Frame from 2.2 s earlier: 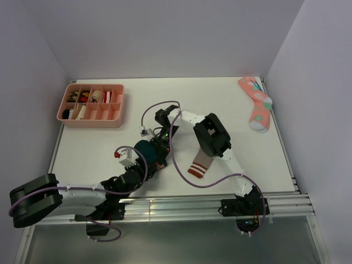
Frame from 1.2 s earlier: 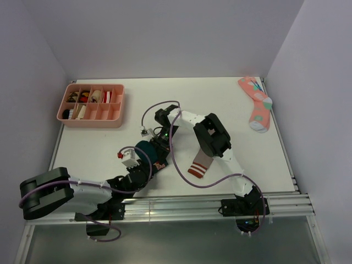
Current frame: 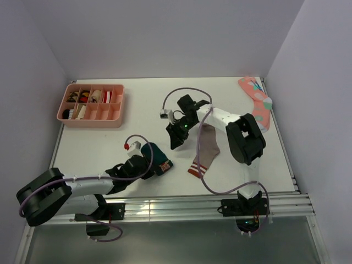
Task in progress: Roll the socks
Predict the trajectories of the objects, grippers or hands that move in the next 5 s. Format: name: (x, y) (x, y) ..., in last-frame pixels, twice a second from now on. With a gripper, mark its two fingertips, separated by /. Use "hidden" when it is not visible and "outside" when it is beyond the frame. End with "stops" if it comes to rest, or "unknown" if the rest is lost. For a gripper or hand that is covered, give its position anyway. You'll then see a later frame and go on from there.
dark teal sock: (156, 160) (161, 162) (163, 165) (163, 167) (161, 168) (158, 166) (156, 163) (155, 161) (155, 161) (156, 160) (156, 158)
robot's left gripper: (159, 168)/(159, 168) (163, 169)/(163, 169) (162, 176)/(162, 176) (160, 179)/(160, 179) (158, 179)/(158, 179) (153, 175)/(155, 173) (144, 166)/(148, 163) (143, 161)/(149, 160) (146, 155)/(152, 154) (153, 158)/(158, 158) (153, 157)/(158, 157)
robot's right gripper: (171, 149)/(173, 145) (180, 161)/(180, 155) (177, 177)/(175, 169) (171, 182)/(169, 175) (169, 182)/(167, 176) (165, 177)/(164, 174) (163, 173)/(162, 171) (162, 170)/(162, 169) (162, 170)/(163, 169) (162, 170)/(163, 169) (163, 167)/(164, 166)

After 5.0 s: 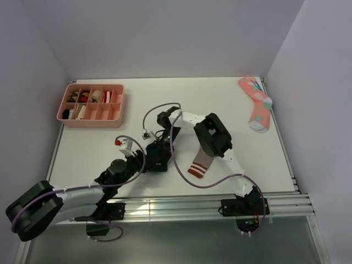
dark teal sock: (156, 158) (157, 158) (157, 157) (156, 158) (157, 158) (160, 158) (164, 161) (165, 164) (167, 169) (167, 173) (167, 173)
robot's left gripper: (153, 157)/(158, 157) (151, 161)/(157, 160) (152, 162)/(158, 161) (153, 164)/(160, 163) (156, 164)/(159, 163) (161, 163)/(162, 163) (165, 169)/(166, 168) (164, 170)/(165, 169) (165, 177)/(166, 177) (163, 180)/(164, 180) (163, 180)/(164, 180)
robot's right gripper: (163, 167)/(163, 166) (163, 167)/(164, 166) (164, 166)/(164, 165) (165, 163)/(166, 162) (166, 162)/(166, 162) (167, 161)/(169, 160) (168, 148)/(170, 145) (188, 160)/(188, 153) (181, 176)/(178, 167) (174, 182)/(172, 174) (175, 185)/(172, 177)

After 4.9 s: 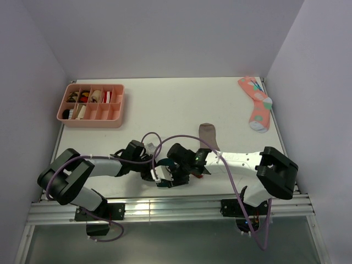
dark teal sock: (167, 173) (166, 173) (166, 173) (163, 172) (161, 170) (161, 169) (162, 167) (161, 168) (160, 169) (158, 171) (157, 173)
robot's left gripper: (163, 180)/(164, 179) (163, 180)/(164, 180) (163, 180)/(164, 180) (160, 177)/(160, 177) (158, 175)/(159, 174) (149, 169)/(152, 168) (151, 162)/(157, 162) (157, 167)/(162, 168) (158, 170)/(162, 171) (161, 172)/(162, 172) (160, 172)/(161, 172)
robot's right gripper: (174, 185)/(172, 177) (175, 187)/(172, 177) (173, 186)/(171, 180) (171, 178)/(171, 174) (171, 176)/(171, 173) (173, 176)/(173, 174) (172, 174)/(172, 172) (172, 174)/(172, 172) (170, 172)/(171, 170) (168, 170)/(169, 167) (166, 166)/(169, 162)

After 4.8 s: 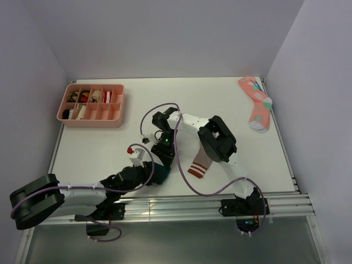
dark teal sock: (157, 172) (157, 174) (159, 174) (160, 175) (161, 175) (165, 173) (168, 170) (172, 169) (174, 168) stops
robot's left gripper: (161, 173)/(162, 173) (159, 174)/(160, 174) (161, 175)/(162, 175) (161, 176)/(162, 175) (162, 176)/(163, 175) (162, 176)/(163, 176) (166, 174)/(167, 173) (170, 171)/(171, 171) stops
robot's right gripper: (167, 169)/(170, 164) (158, 151)/(161, 146) (155, 161)/(158, 155) (154, 170)/(156, 164) (154, 168)/(154, 167) (162, 162)/(163, 162) (167, 159)/(168, 159) (168, 153)/(171, 150) (179, 141)/(183, 136) (191, 155)/(192, 148) (190, 171)/(188, 161)

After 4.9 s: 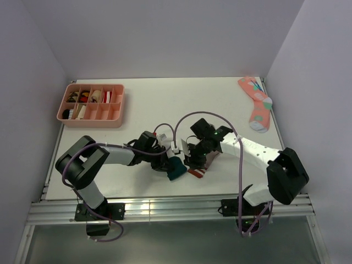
robot's left gripper: (172, 171)/(173, 170) (172, 171)/(172, 171) (171, 170)/(172, 170) (170, 170)/(171, 170) (169, 170)/(169, 170) (164, 168)/(164, 167) (155, 166)/(158, 165) (153, 166)/(157, 165) (155, 165)/(160, 165) (158, 165)/(164, 166) (161, 167)/(166, 168)
robot's right gripper: (190, 170)/(189, 160) (185, 173)/(182, 164) (183, 174)/(180, 166) (182, 175)/(179, 166) (179, 172)/(177, 167) (176, 170)/(175, 167) stops

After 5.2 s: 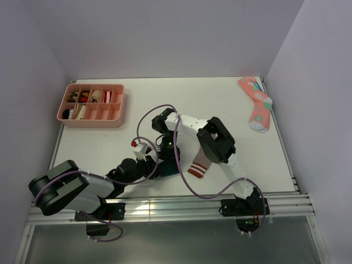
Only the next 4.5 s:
robot's left gripper: (163, 167)/(166, 167) (164, 167)/(165, 168) (163, 166)/(164, 166) (166, 165)/(166, 165) (167, 164)/(168, 164) (168, 164)/(169, 163) (168, 163)/(169, 163) (155, 166)/(160, 163) (152, 173)/(158, 168) (156, 172)/(161, 166)
robot's right gripper: (175, 170)/(175, 168) (173, 171)/(173, 166) (170, 162)/(171, 156) (175, 162)/(175, 155) (177, 164)/(177, 156) (177, 165)/(178, 160) (177, 164)/(178, 162) (173, 166)/(175, 165) (170, 165)/(173, 164) (168, 162)/(171, 162)

